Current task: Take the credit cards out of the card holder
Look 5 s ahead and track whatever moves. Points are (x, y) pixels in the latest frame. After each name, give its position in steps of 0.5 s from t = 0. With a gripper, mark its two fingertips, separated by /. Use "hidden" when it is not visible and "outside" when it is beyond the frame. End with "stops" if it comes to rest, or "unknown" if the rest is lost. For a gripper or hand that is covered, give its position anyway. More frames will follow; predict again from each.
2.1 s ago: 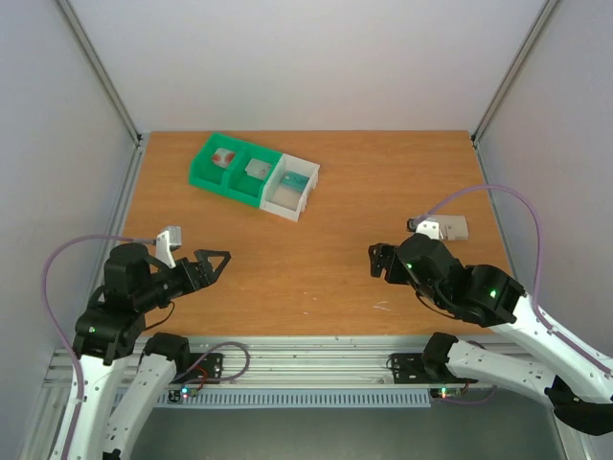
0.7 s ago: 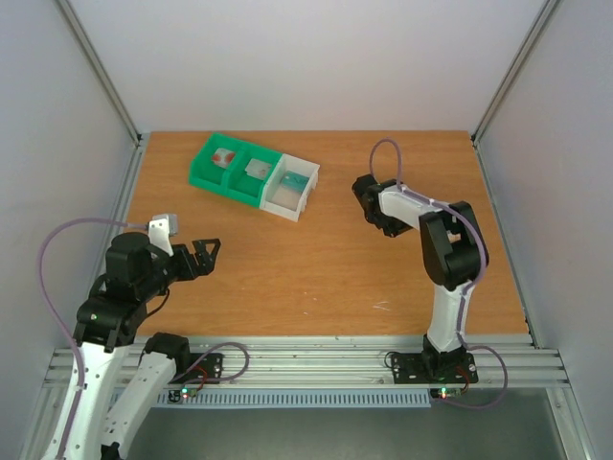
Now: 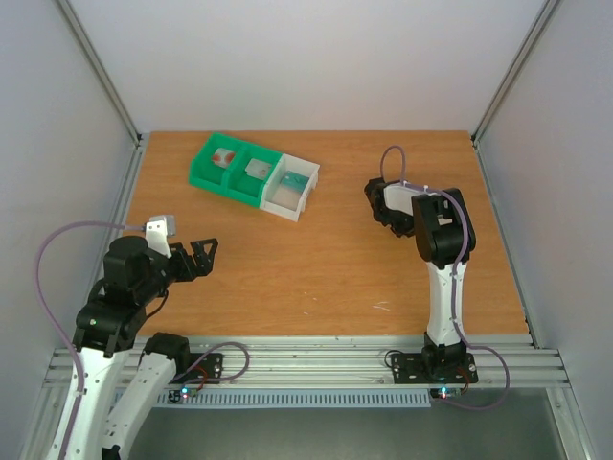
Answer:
beige card holder: hidden hidden hidden (410, 233) (347, 259) (336, 285) (334, 287) (330, 286) (322, 284) (313, 281) (311, 281)
robot's left gripper: (181, 245)/(216, 241) (180, 244)/(215, 240) (178, 244)/(213, 240) (178, 244)/(213, 240) (178, 248)/(213, 242) (182, 254)/(215, 246) (217, 257)/(240, 248) (239, 278)/(260, 270) stops
robot's right gripper: (427, 228)/(435, 223) (432, 229)/(435, 227) (431, 228)/(431, 228) (398, 229)/(399, 229) (340, 261)/(340, 261) (328, 302)/(332, 296) (339, 293)/(351, 287) (337, 288)/(355, 287) (317, 283)/(335, 281) (305, 273)/(321, 269) (308, 279)/(316, 275)

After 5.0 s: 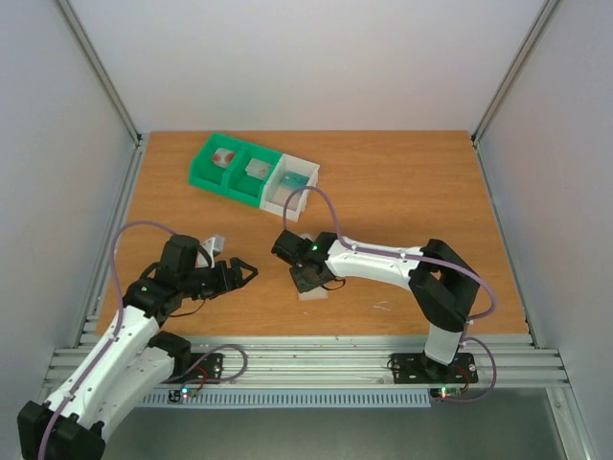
beige card holder: (311, 281) (311, 281) (311, 281) (310, 281) (299, 280) (287, 279) (283, 279) (286, 281) (291, 282) (299, 284) (301, 285)
robot's left gripper: (236, 280)/(257, 271) (235, 280)/(256, 271) (235, 280)/(255, 271) (234, 282)/(255, 272) (235, 284)/(255, 274) (244, 287)/(263, 275) (250, 285)/(268, 274) (254, 285)/(264, 279) (259, 287)/(264, 285) (269, 289)/(269, 289) (271, 291)/(271, 291)
robot's right gripper: (308, 279)/(316, 275) (309, 279)/(318, 275) (312, 277)/(317, 275) (314, 277)/(315, 276) (306, 276)/(308, 275) (288, 268)/(289, 268) (285, 268)/(287, 268) (305, 277)/(306, 276) (314, 275)/(315, 274) (320, 278)/(334, 275) (307, 286)/(324, 283)

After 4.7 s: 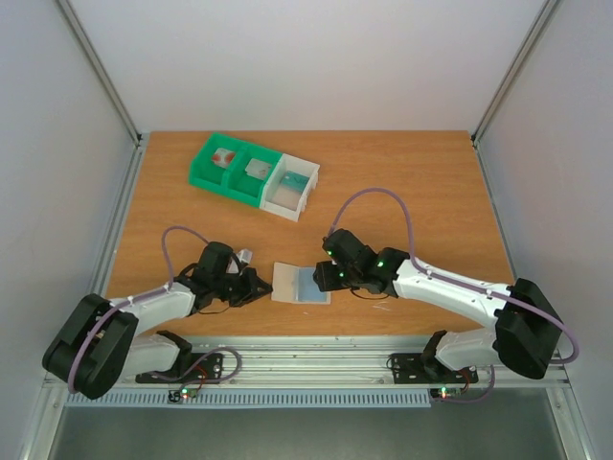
robot's left gripper: (272, 289)/(272, 289) (270, 294)/(270, 294) (269, 296)/(269, 296) (269, 296)/(269, 296) (268, 297)/(268, 297) (267, 298)/(267, 298) (267, 298)/(267, 298) (264, 300)/(267, 298) (260, 287)/(271, 280) (267, 287)/(278, 281) (267, 289)/(275, 285)
robot's right gripper: (314, 277)/(331, 275) (310, 287)/(328, 285) (307, 284)/(326, 284) (303, 284)/(322, 284) (296, 283)/(314, 285) (291, 282)/(308, 283) (279, 276)/(294, 279) (281, 282)/(293, 285) (307, 279)/(321, 279) (312, 280)/(324, 281) (307, 280)/(318, 281)

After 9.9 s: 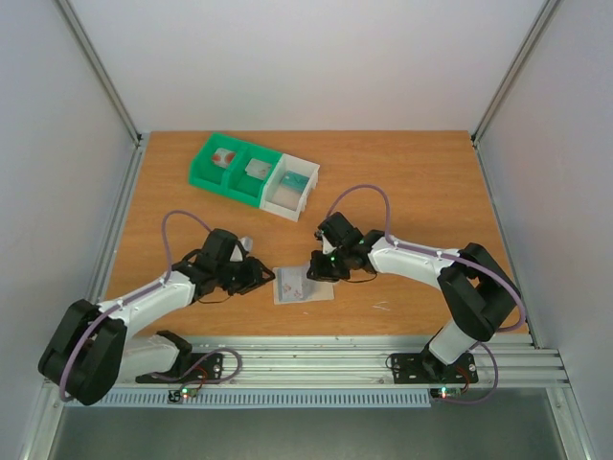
robot's left gripper: (266, 280)/(274, 276) (280, 279)/(288, 274) (293, 279)/(301, 275) (300, 280)/(308, 276) (306, 279)/(306, 278) (306, 278)/(306, 278) (304, 278)/(304, 278) (302, 279)/(302, 279) (302, 278)/(307, 275) (305, 277)/(305, 277) (303, 277)/(303, 277)
robot's right gripper: (308, 276)/(312, 276) (320, 278)/(329, 278) (324, 275)/(327, 275) (323, 283)/(326, 283) stops

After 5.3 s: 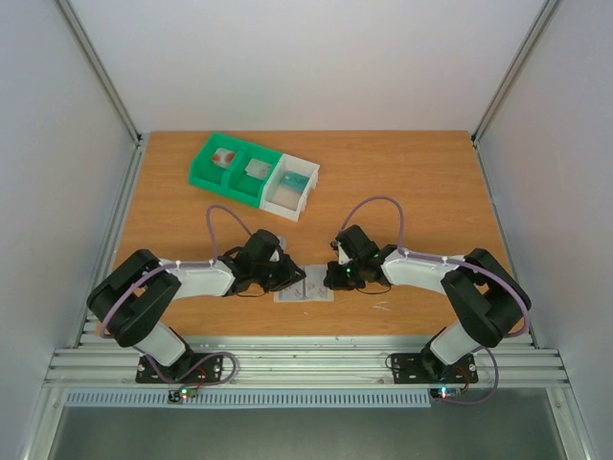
white credit card with pink floral pattern: (316, 283) (321, 284) (320, 284) (318, 283) (318, 283) (315, 284) (309, 284) (299, 281) (297, 276) (298, 267) (297, 264)
robot's left gripper: (300, 277)/(305, 275) (299, 278)/(305, 275) (302, 278)/(308, 274) (308, 277)/(313, 274) (308, 276)/(308, 276) (306, 276)/(306, 276) (300, 278)/(300, 278) (289, 272)/(289, 272) (286, 269)/(286, 269) (287, 261)/(287, 261) (286, 259)/(286, 259)
robot's right gripper: (326, 282)/(328, 282) (328, 283)/(332, 283) (328, 284)/(329, 284) (327, 284)/(328, 284) (327, 284)/(328, 284) (328, 283)/(329, 283) (328, 284)/(330, 284) (330, 285)/(332, 285) (316, 283)/(325, 287) (308, 272)/(317, 280) (305, 269)/(311, 275)

